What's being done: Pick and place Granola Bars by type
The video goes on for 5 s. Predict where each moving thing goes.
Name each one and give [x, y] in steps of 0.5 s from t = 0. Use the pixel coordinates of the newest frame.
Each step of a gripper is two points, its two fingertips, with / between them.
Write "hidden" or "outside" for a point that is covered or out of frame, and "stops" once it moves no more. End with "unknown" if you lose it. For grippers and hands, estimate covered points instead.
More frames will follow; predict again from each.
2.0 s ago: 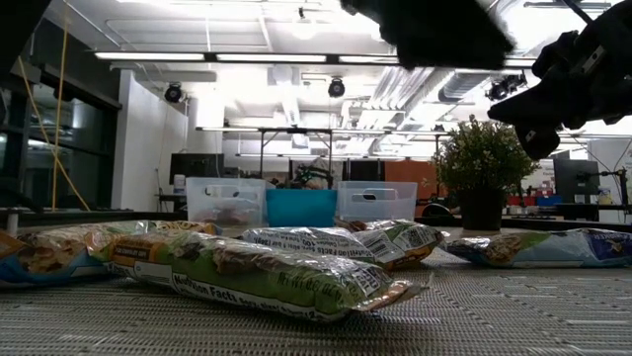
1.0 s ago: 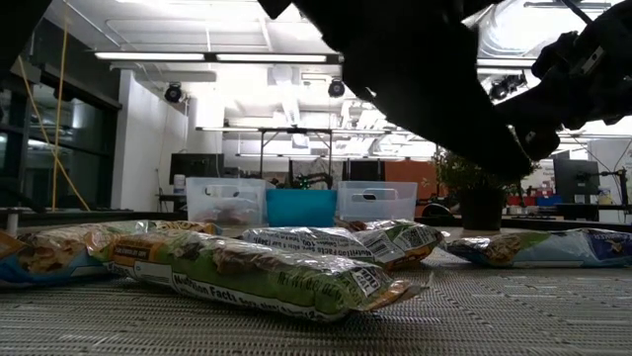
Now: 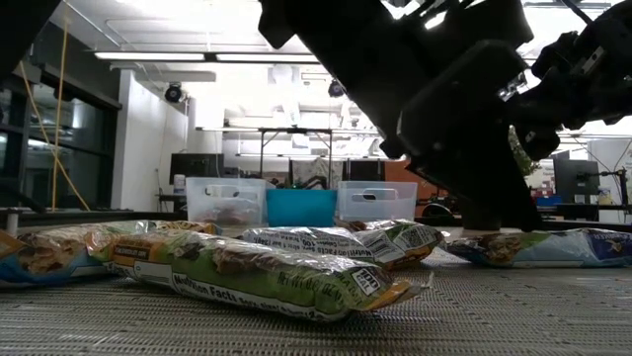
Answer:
blue granola bar: [545, 248] [545, 248] [545, 248] [558, 221] [558, 116] [449, 10] [328, 44] [305, 114] [310, 151] [311, 168] [310, 175]
robot's left gripper: [501, 210]/[540, 225] [507, 259]/[560, 278] [515, 262]/[549, 275] [526, 260]/[546, 266] [579, 119]/[592, 115] [408, 17]/[410, 17] [307, 28]/[310, 30] [297, 138]/[301, 139] [310, 150]/[313, 150] [313, 163]/[317, 163] [311, 181]/[315, 180]

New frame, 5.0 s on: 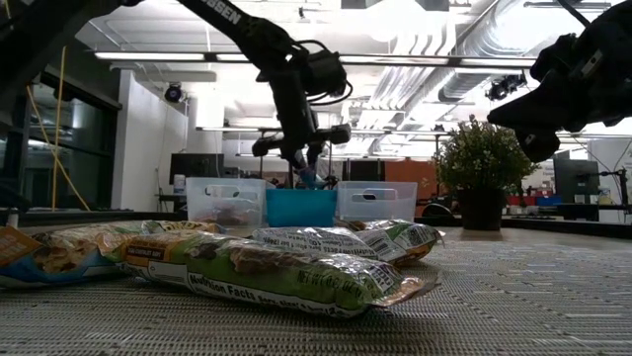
robot's left gripper: [311, 181]/[315, 180] [309, 182]/[319, 181] [323, 139]/[335, 138] [397, 17]/[399, 4] outside outside outside outside outside outside outside

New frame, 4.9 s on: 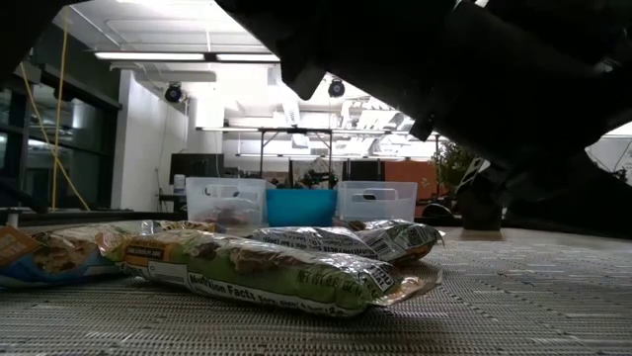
orange-ended granola bar: hidden hidden hidden hidden hidden hidden hidden hidden hidden [397, 65] [386, 110]
robot's left gripper: outside outside outside outside outside outside outside outside outside [381, 46]/[381, 46] [362, 106]/[362, 106]

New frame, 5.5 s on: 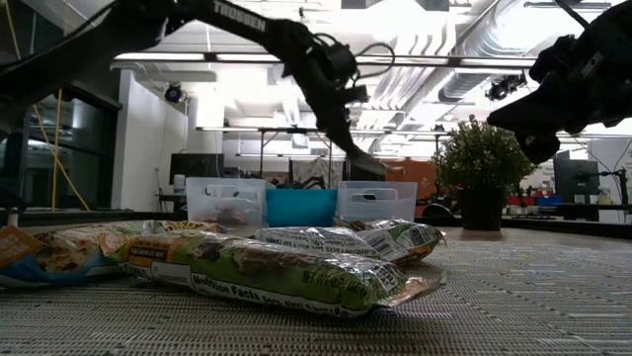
orange-ended granola bar: [372, 165] [370, 177] [371, 197] [372, 217] stops
robot's left gripper: [357, 157]/[357, 157] [354, 176]/[354, 176] [355, 176]/[355, 176] [355, 173]/[357, 174] [363, 106]/[364, 103] [373, 30]/[378, 20] [388, 2]/outside [410, 104]/[446, 94] [382, 187]/[424, 191] [370, 224]/[411, 234] [372, 237]/[413, 250]

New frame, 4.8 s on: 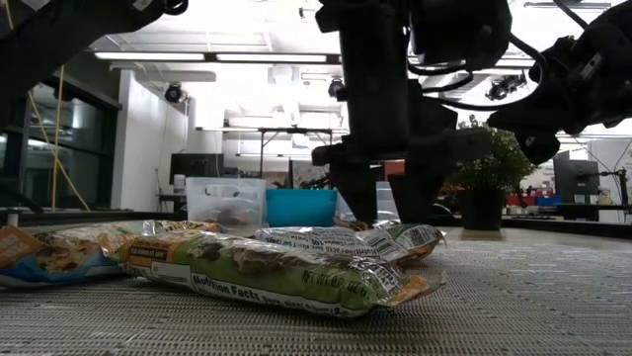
blue and orange granola bar: [385, 231] [385, 231] [385, 231] [388, 230] [389, 186] [380, 112] [358, 90] [345, 103] [356, 117] [370, 155] [374, 182]
robot's left gripper: [372, 237]/[413, 249] [374, 237]/[415, 249] [381, 241]/[413, 249] [385, 241]/[400, 246] [389, 200]/[395, 201] [382, 116]/[383, 117] [362, 90]/[362, 91] [344, 106]/[343, 106] [360, 120]/[359, 121] [376, 159]/[376, 159] [370, 185]/[370, 186]

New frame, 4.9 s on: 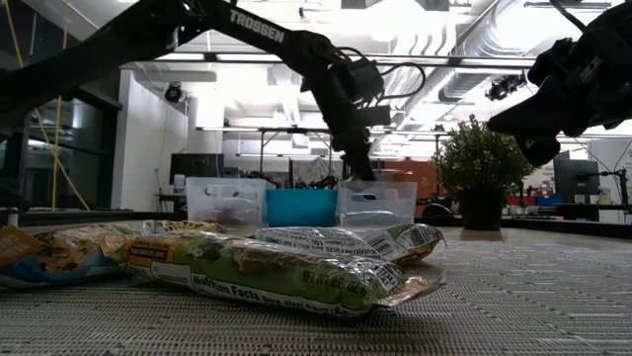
blue and orange granola bar: [374, 181] [372, 187] [364, 192] [367, 203] [371, 218] stops
robot's left gripper: [375, 183]/[375, 184] [369, 189]/[369, 190] [366, 196]/[366, 197] [368, 193]/[367, 195] [367, 119]/[369, 113] [358, 18]/outside outside outside outside [392, 147]/[310, 150] [313, 218]/[210, 239]

